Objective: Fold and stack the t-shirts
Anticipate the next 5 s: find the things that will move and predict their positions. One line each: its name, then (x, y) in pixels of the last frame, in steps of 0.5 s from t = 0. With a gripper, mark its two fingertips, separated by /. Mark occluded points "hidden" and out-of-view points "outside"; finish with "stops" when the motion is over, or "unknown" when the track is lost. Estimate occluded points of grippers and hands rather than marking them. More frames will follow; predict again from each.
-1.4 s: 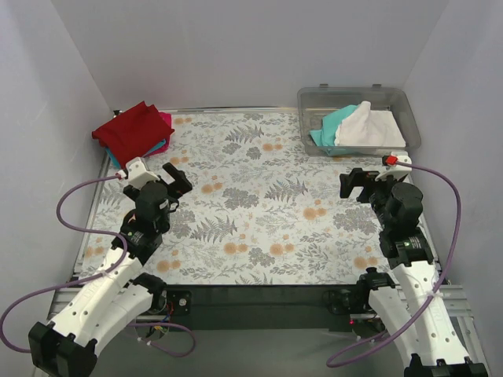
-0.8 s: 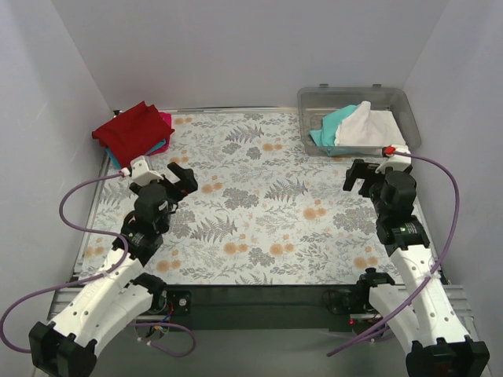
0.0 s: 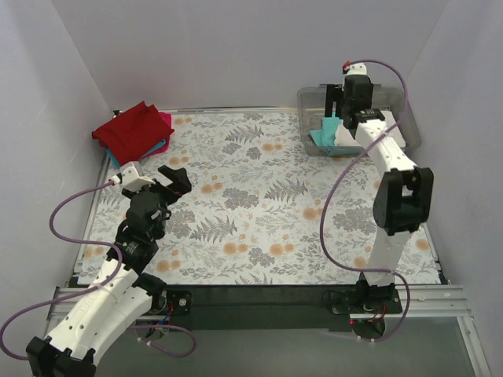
white t-shirt with red Coca-Cola print: (368, 128) (368, 128) (368, 128) (368, 128) (367, 129) (347, 140) (298, 164) (259, 190) (260, 216) stops
robot's left gripper: (158, 181)/(183, 168) (158, 182)/(184, 168) (158, 182)/(184, 168) (158, 183)/(184, 169) (157, 183)/(183, 169) (158, 184)/(184, 170) (157, 183)/(182, 169) (159, 182)/(184, 169) (184, 192)/(208, 183) (173, 203)/(197, 189) (170, 203)/(194, 188)
robot's right gripper: (333, 108)/(358, 107) (340, 117)/(359, 117) (343, 118)/(355, 118) (342, 119)/(351, 119) (344, 124)/(346, 124) (349, 99)/(352, 99) (306, 83)/(309, 82) (290, 153)/(305, 146) (276, 200)/(291, 191) (221, 237)/(231, 222) (228, 230)/(229, 228)

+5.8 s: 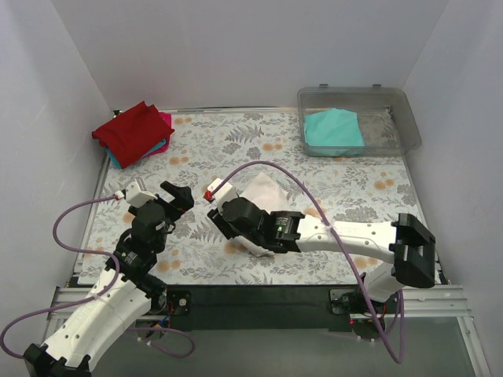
white t-shirt with red Coca-Cola print: (260, 216) (260, 216) (243, 225) (246, 235) (252, 237) (252, 237) (257, 234) (267, 227) stops
robot's left gripper: (165, 202)/(188, 187) (166, 203)/(188, 187) (165, 203)/(188, 187) (171, 202)/(194, 189) (194, 211)/(218, 204) (193, 215)/(218, 207) (192, 215)/(217, 207) (199, 216)/(225, 212) (218, 225)/(243, 228) (226, 226)/(251, 229) (232, 232)/(254, 235)
robot's right gripper: (218, 221)/(228, 210) (228, 242)/(244, 225) (226, 224)/(229, 221) (280, 197)/(289, 195) (273, 226)/(290, 217) (257, 238)/(272, 226) (256, 242)/(271, 229) (274, 210)/(277, 209) (295, 181)/(310, 178) (293, 188)/(310, 184) (288, 196)/(305, 190)

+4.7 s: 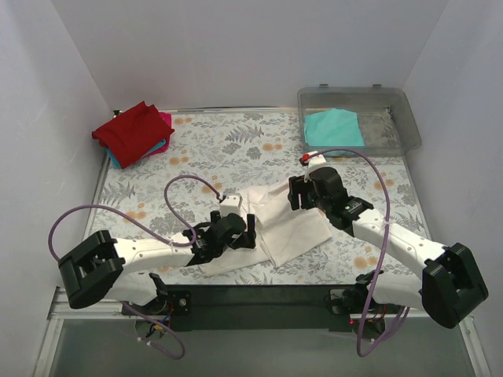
white t-shirt with red Coca-Cola print: (267, 228) (266, 227) (266, 227) (262, 225) (251, 212) (248, 191) (251, 205) (253, 218) stops
robot's left gripper: (232, 231)/(255, 233) (240, 233)/(242, 233) (235, 229)/(238, 229) (219, 221)/(222, 221) (176, 161)/(179, 159) (142, 125)/(145, 123) (168, 149)/(172, 148) (171, 179)/(174, 178) stops
robot's right gripper: (288, 196)/(306, 190) (263, 207)/(279, 198) (251, 218)/(265, 207) (271, 206)/(274, 205) (311, 175)/(314, 174) (350, 152)/(354, 152) (323, 177)/(327, 177) (303, 195)/(323, 191) (291, 202)/(308, 197) (285, 196)/(301, 191) (286, 202)/(301, 198)

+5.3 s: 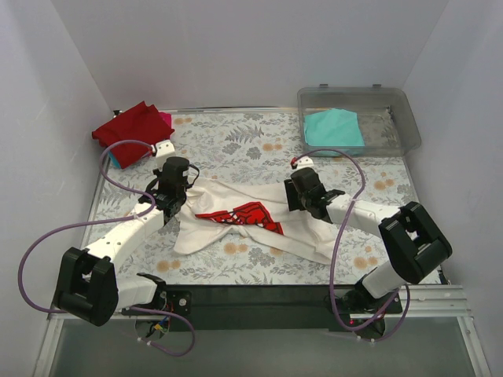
white t-shirt with red Coca-Cola print: (253, 218) (254, 218) (254, 218) (255, 218) (255, 218) (255, 218) (255, 215) (256, 201) (248, 172) (251, 193) (253, 213)
robot's left gripper: (174, 178)/(176, 177) (174, 178)/(176, 177) (174, 178)/(177, 177) (174, 178)/(177, 177) (174, 178)/(177, 177) (174, 178)/(177, 177) (174, 178)/(177, 177) (171, 150)/(174, 149) (163, 96)/(167, 97) (87, 102)/(92, 105) (160, 100)/(164, 101)
robot's right gripper: (292, 200)/(308, 197) (293, 196)/(309, 193) (299, 196)/(312, 194) (303, 201)/(315, 199) (305, 204)/(309, 203) (306, 193)/(311, 192) (309, 190)/(311, 189) (322, 138)/(326, 138) (343, 99)/(347, 98) (392, 100)/(397, 98) (354, 119)/(358, 117)

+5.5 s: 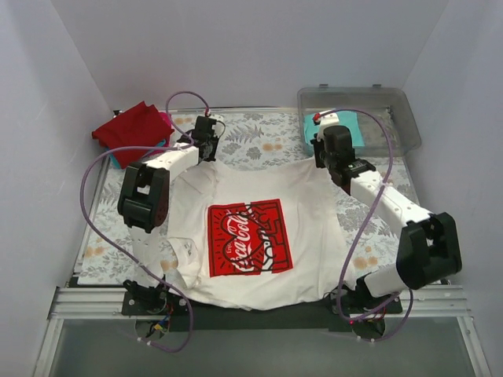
white t-shirt with red Coca-Cola print: (255, 234) (256, 215) (256, 207) stops
robot's left gripper: (204, 154)/(207, 155) (199, 124)/(201, 125) (183, 117)/(206, 123) (175, 129)/(198, 130) (182, 166)/(201, 166) (185, 165)/(199, 164) (191, 163)/(194, 163) (186, 143)/(188, 142) (173, 127)/(175, 126) (165, 116)/(185, 109) (184, 165)/(204, 156)
robot's right gripper: (318, 152)/(321, 151) (310, 138)/(313, 137) (305, 133)/(307, 133) (303, 134)/(306, 134) (302, 135)/(305, 134) (302, 135)/(304, 134) (301, 137)/(303, 136) (301, 139)/(304, 138) (301, 140)/(303, 139) (299, 138)/(301, 138) (293, 141)/(295, 141)

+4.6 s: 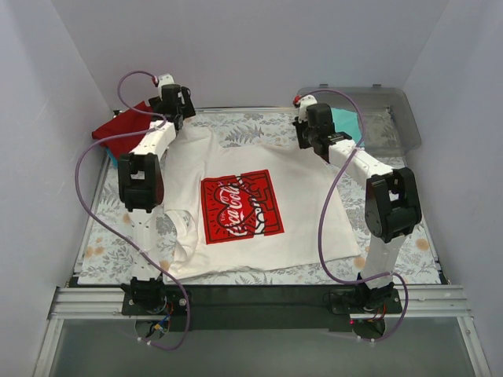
white t-shirt with red Coca-Cola print: (254, 204) (254, 204) (251, 201) (245, 197) (244, 196) (244, 196) (244, 196) (244, 193) (242, 188) (241, 181) (240, 175)
robot's left gripper: (166, 116)/(187, 110) (187, 171)/(207, 163) (186, 168)/(205, 159) (180, 167)/(199, 157) (180, 162)/(199, 154) (179, 162)/(199, 154) (183, 158)/(204, 151) (186, 186)/(207, 178) (192, 178)/(212, 171) (198, 158)/(217, 152) (180, 156)/(203, 147)
robot's right gripper: (298, 138)/(300, 137) (293, 141)/(295, 141) (292, 142)/(295, 141) (292, 137)/(294, 137) (290, 127)/(306, 123) (287, 128)/(306, 122) (280, 187)/(297, 180) (277, 199)/(294, 192) (275, 198)/(291, 192) (274, 182)/(290, 178) (243, 185)/(258, 175)

